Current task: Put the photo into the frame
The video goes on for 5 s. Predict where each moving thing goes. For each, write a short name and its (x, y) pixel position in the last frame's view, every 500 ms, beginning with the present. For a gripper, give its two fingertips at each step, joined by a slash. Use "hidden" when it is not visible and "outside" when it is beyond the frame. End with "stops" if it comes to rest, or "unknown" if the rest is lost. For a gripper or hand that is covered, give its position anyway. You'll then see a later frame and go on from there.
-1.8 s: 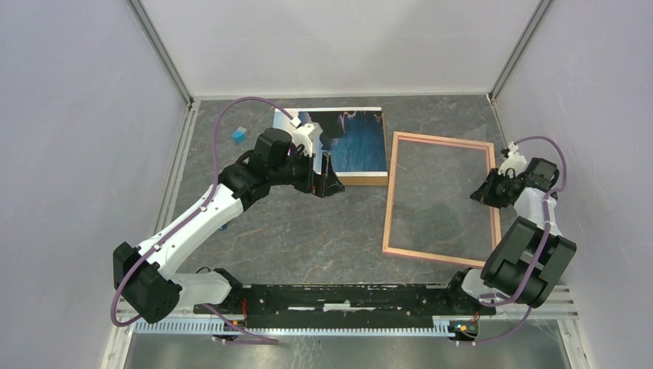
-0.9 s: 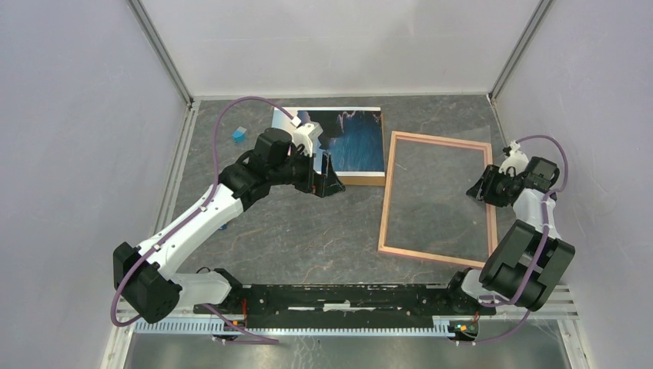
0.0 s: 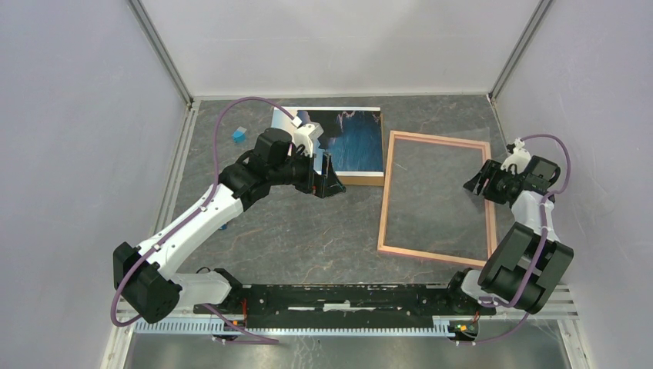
robot's left gripper: (324, 181)/(345, 188) (324, 181)/(345, 189) (324, 181)/(345, 189) (327, 184)/(347, 191) (343, 213)/(363, 219) (369, 237)/(392, 236) (385, 238)/(407, 237) (295, 156)/(316, 143) (274, 147)/(296, 134) (282, 165)/(302, 152) (282, 168)/(302, 155)
robot's right gripper: (465, 185)/(479, 190) (462, 189)/(486, 197) (480, 185)/(508, 193) (447, 170)/(479, 171) (416, 201)/(446, 198) (428, 195)/(458, 196) (419, 185)/(448, 186) (364, 155)/(385, 156) (357, 153)/(378, 154) (369, 125)/(391, 124) (364, 109)/(385, 109)

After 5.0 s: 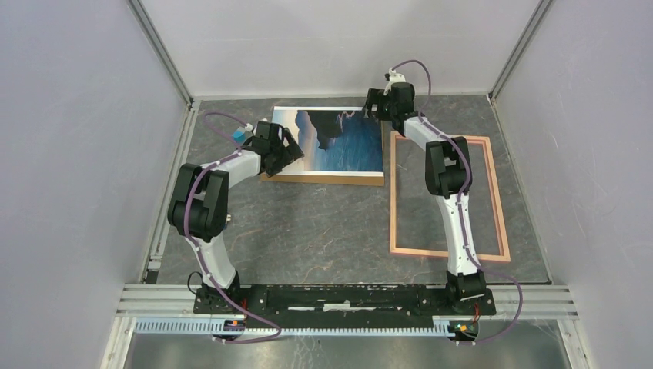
seascape photo: (326, 141) (326, 141) (326, 141) (326, 140) (324, 138) (319, 140) (309, 153) (299, 165) (313, 164) (330, 162) (330, 162)
robot's left gripper: (282, 168)/(302, 155) (282, 168)/(302, 155) (282, 168)/(302, 155) (282, 168)/(302, 155) (282, 168)/(302, 155) (282, 168)/(302, 155) (281, 170)/(301, 156) (261, 183)/(283, 169) (256, 190)/(279, 176) (255, 195)/(278, 181) (264, 193)/(282, 177)
robot's right gripper: (365, 110)/(386, 110) (358, 109)/(376, 108) (366, 106)/(387, 107) (361, 108)/(379, 108) (357, 109)/(374, 111) (357, 115)/(370, 121) (356, 138)/(366, 147) (359, 160)/(371, 167) (330, 190)/(347, 172) (318, 215)/(332, 191) (328, 188)/(347, 170)

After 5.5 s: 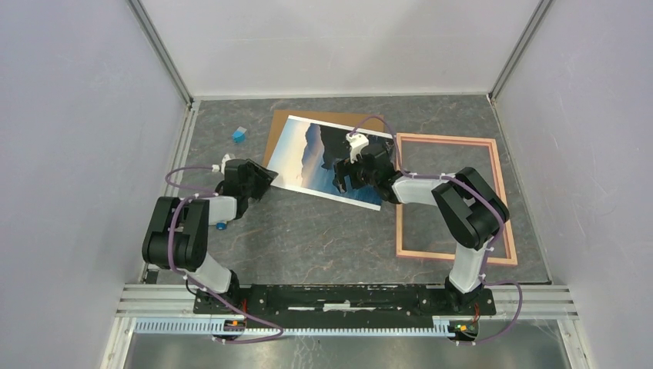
seascape photo: (330, 161) (329, 159) (329, 160) (329, 160) (329, 160) (329, 160) (328, 160) (326, 165) (323, 171) (345, 177) (401, 177)
robot's left gripper: (269, 184)/(276, 173) (272, 181)/(272, 181) (269, 173)/(269, 173) (265, 186)/(274, 168) (267, 184)/(275, 169) (272, 180)/(275, 173) (274, 171)/(274, 171) (271, 168)/(271, 168) (268, 170)/(268, 170) (258, 159)/(270, 143) (234, 131)/(262, 130)
robot's right gripper: (335, 181)/(355, 171) (330, 189)/(349, 174) (318, 203)/(330, 179) (330, 193)/(348, 172) (333, 172)/(354, 158) (325, 180)/(345, 167) (325, 184)/(344, 167) (313, 203)/(327, 179) (319, 196)/(324, 188) (310, 188)/(310, 188) (402, 155)/(402, 155)

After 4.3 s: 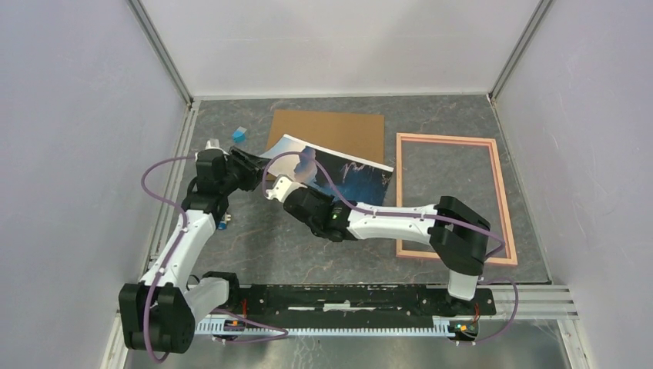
seascape photo: (322, 176) (378, 177) (424, 179) (432, 186) (451, 193) (451, 192) (450, 191) (447, 192) (450, 194) stops
robot's left gripper: (267, 171)/(272, 160) (226, 124)/(250, 117) (250, 151)/(281, 156) (255, 159)/(286, 168) (259, 160)/(291, 170) (268, 163)/(299, 173) (269, 164)/(300, 174) (269, 164)/(300, 174) (270, 164)/(301, 174) (268, 164)/(299, 174) (267, 172)/(298, 176)
robot's right gripper: (317, 192)/(317, 192) (351, 148)/(351, 148) (449, 163)/(449, 163) (460, 167)/(460, 167) (483, 175)/(483, 175) (485, 185)/(485, 185) (483, 180)/(483, 180) (474, 180)/(474, 180) (471, 177)/(501, 182) (425, 164)/(457, 163) (372, 204)/(395, 197)

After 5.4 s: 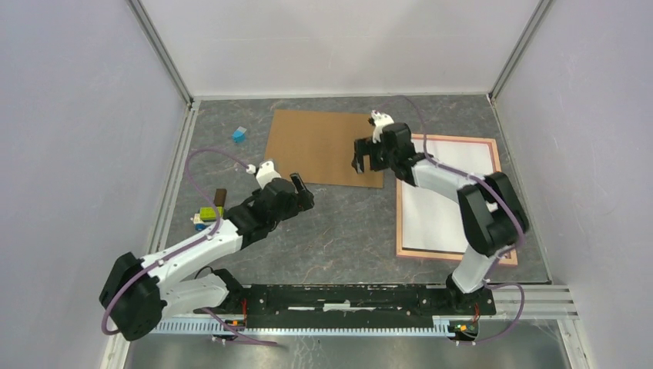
brown backing board: (325, 147) (325, 147) (325, 147) (322, 151) (308, 167) (309, 169) (313, 163) (312, 167) (309, 175) (306, 183) (306, 181)
robot's left gripper: (287, 205)/(311, 194) (302, 206)/(322, 192) (305, 204)/(326, 189) (306, 208)/(326, 192) (300, 213)/(313, 194) (300, 213)/(309, 196) (302, 192)/(307, 181) (299, 203)/(305, 195) (296, 212)/(303, 202) (290, 231)/(304, 213) (283, 231)/(298, 213)
robot's right gripper: (355, 163)/(378, 157) (365, 112)/(389, 111) (361, 105)/(384, 104) (357, 116)/(378, 115) (355, 158)/(375, 156) (356, 164)/(375, 161) (361, 171)/(380, 167) (360, 172)/(379, 168) (362, 183)/(381, 179) (357, 192)/(375, 186) (355, 193)/(373, 187)

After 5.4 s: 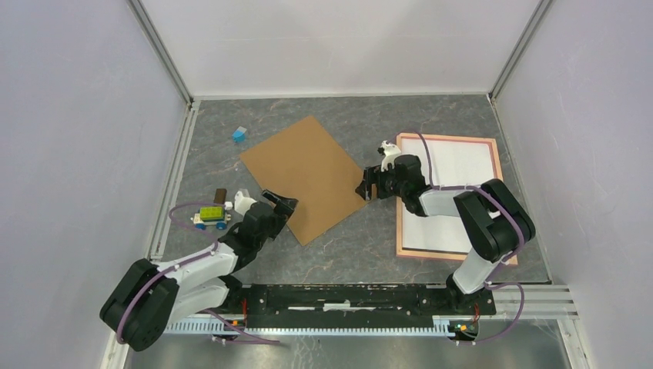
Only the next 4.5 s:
brown backing board: (307, 178) (308, 170) (307, 168) (304, 170) (305, 174) (309, 172) (319, 149) (351, 149) (355, 156) (354, 161)
robot's left gripper: (284, 219)/(296, 201) (296, 202)/(304, 190) (309, 194)/(312, 189) (303, 199)/(304, 199) (301, 204)/(302, 203) (296, 203)/(302, 199) (294, 179)/(315, 172) (310, 188)/(324, 181) (311, 204)/(315, 187) (324, 186)/(323, 177)
robot's right gripper: (356, 191)/(374, 185) (361, 185)/(381, 180) (355, 189)/(373, 183) (358, 200)/(379, 188) (334, 237)/(350, 211) (323, 218)/(338, 204) (343, 200)/(343, 200) (376, 189)/(376, 189) (386, 196)/(386, 196) (384, 196)/(384, 196)

